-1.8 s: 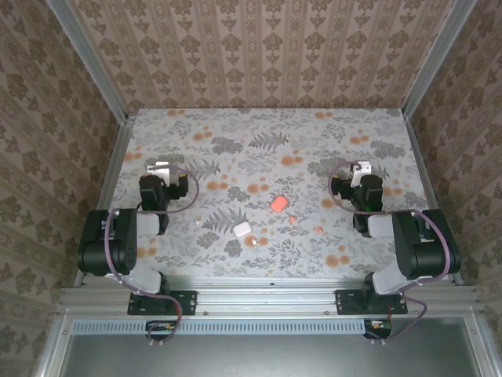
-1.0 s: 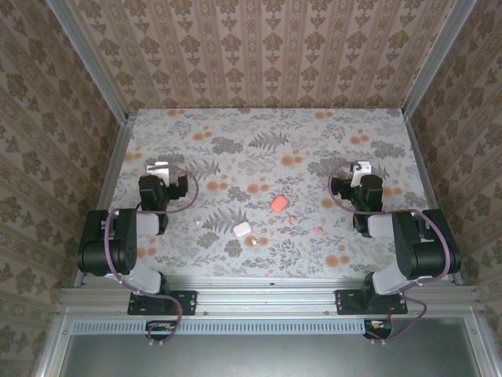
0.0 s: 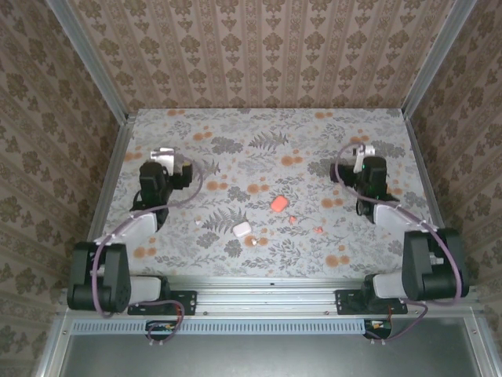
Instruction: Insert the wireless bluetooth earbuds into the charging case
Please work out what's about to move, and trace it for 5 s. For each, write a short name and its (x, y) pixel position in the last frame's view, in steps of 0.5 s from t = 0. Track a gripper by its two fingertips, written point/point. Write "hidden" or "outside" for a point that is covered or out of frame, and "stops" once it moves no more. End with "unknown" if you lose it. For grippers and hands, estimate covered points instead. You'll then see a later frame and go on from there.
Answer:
coral charging case: (279, 203) (279, 203) (279, 203) (279, 203) (279, 203) (281, 203) hidden (267, 196) (258, 205) (258, 208) (257, 211)
robot's left gripper: (158, 163)/(185, 164) (184, 170)/(207, 171) (190, 198)/(209, 196) (188, 201)/(208, 198) (187, 203)/(206, 200) (186, 202)/(205, 199) (203, 193)/(218, 193) (234, 197)/(245, 201) (250, 197)/(259, 202) (258, 201)/(261, 203) (255, 208)/(256, 211)
robot's right gripper: (336, 165)/(363, 165) (289, 184)/(314, 172) (279, 207)/(299, 193) (273, 208)/(291, 193) (273, 214)/(289, 198) (275, 209)/(285, 198) (270, 199)/(281, 189) (264, 204)/(270, 189) (257, 211)/(260, 194) (257, 208)/(261, 191) (276, 215)/(280, 192)

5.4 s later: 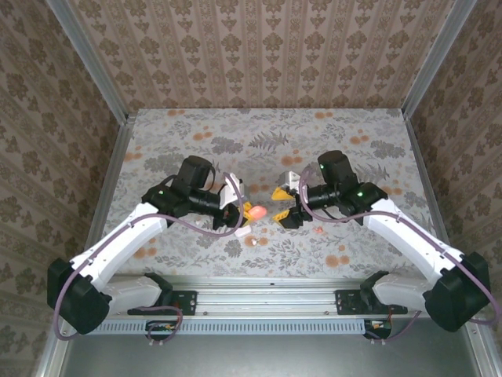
coral charging case: (256, 213) (254, 217) (261, 207) (269, 183) (265, 166) (262, 162) (261, 162) (259, 163) (257, 167) (257, 166) (259, 162)
robot's left gripper: (253, 214)/(253, 219) (253, 218)/(253, 223) (256, 210)/(256, 221) (256, 172)/(260, 184) (254, 155)/(257, 169) (257, 159)/(259, 171) (261, 165)/(261, 169) (257, 165)/(257, 169) (255, 169)/(256, 172) (255, 168)/(255, 172) (252, 157)/(254, 168)
robot's right gripper: (272, 219)/(272, 199) (259, 223)/(256, 207) (261, 213)/(261, 210) (275, 179)/(276, 177) (271, 165)/(271, 163) (267, 160)/(267, 157) (267, 161)/(267, 158) (264, 163)/(265, 149) (261, 171)/(261, 160) (260, 168)/(260, 163) (266, 161)/(265, 158)

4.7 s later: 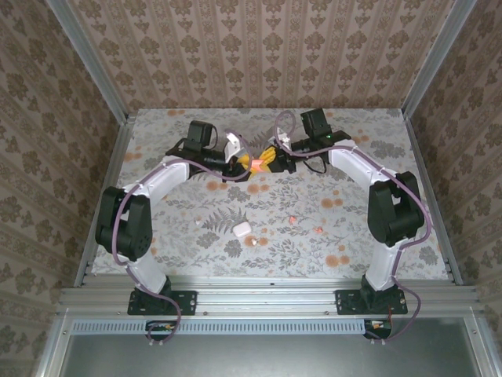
robot's left gripper: (255, 163)/(256, 172) (254, 156)/(256, 167) (258, 160)/(259, 167) (260, 161)/(260, 165) (260, 164)/(260, 167) (256, 168)/(257, 171) (248, 176)/(250, 179) stops
robot's right gripper: (261, 165)/(261, 161) (265, 160)/(265, 157) (263, 159)/(263, 155) (263, 160)/(263, 152) (267, 150)/(268, 142) (277, 142)/(283, 136) (296, 186)/(307, 189) (289, 211)/(301, 214) (289, 216)/(298, 218) stops

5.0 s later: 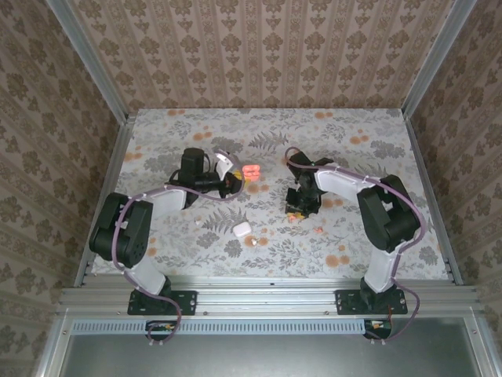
coral charging case: (251, 173) (256, 177) (261, 181) (260, 178) (258, 176) (257, 174) (256, 173) (254, 171) (259, 174) stops
coral earbud: (293, 218) hidden hidden hidden hidden hidden hidden hidden (263, 177) stops
robot's left gripper: (247, 178)/(249, 181) (252, 185)/(254, 187) (259, 188)/(260, 191) (259, 182)/(260, 185) (259, 179)/(261, 182) (259, 178)/(261, 180) (260, 174)/(262, 176) (260, 173)/(262, 176) (257, 179)/(259, 182) (255, 182)/(257, 185) (255, 183)/(257, 186)
robot's right gripper: (290, 215)/(296, 216) (284, 194)/(289, 196) (272, 176)/(277, 178) (262, 174)/(267, 175) (261, 168)/(266, 170) (262, 166)/(267, 168) (260, 165)/(265, 167) (257, 164)/(264, 167) (272, 170)/(281, 173) (315, 210)/(323, 220) (321, 222)/(324, 234)

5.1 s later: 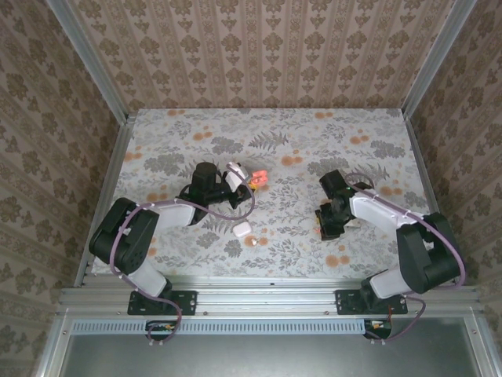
coral earbud: (318, 229) (318, 229) (318, 229) hidden hidden hidden hidden hidden (266, 178) hidden (264, 178)
robot's left gripper: (255, 183)/(257, 186) (255, 184)/(256, 187) (254, 185)/(256, 188) (256, 190)/(258, 193) (261, 192)/(263, 195) (264, 190)/(265, 193) (265, 185)/(266, 187) stops
robot's right gripper: (319, 224)/(322, 235) (317, 225)/(319, 235) (318, 228)/(319, 234) (313, 215)/(317, 220) (296, 183)/(301, 187) (281, 172)/(287, 172) (275, 171)/(281, 170) (272, 175)/(278, 173) (269, 175)/(277, 172) (265, 175)/(276, 172) (270, 165)/(283, 162)

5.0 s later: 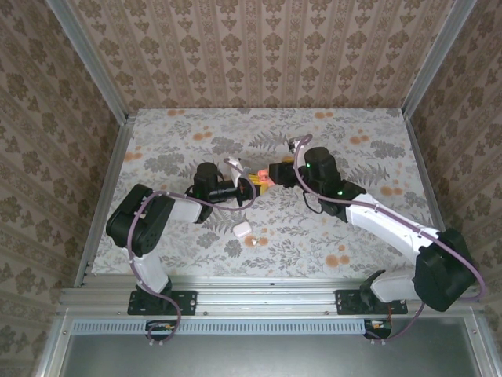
robot's right gripper: (271, 165)/(283, 162) (283, 170)/(295, 170) (277, 180)/(284, 182) (272, 173)/(279, 175) (271, 177)/(277, 178) (271, 178)/(277, 179) (273, 180)/(277, 180) (275, 180)/(279, 180) (275, 179)/(279, 179) (275, 179)/(278, 179) (277, 175)/(280, 175)

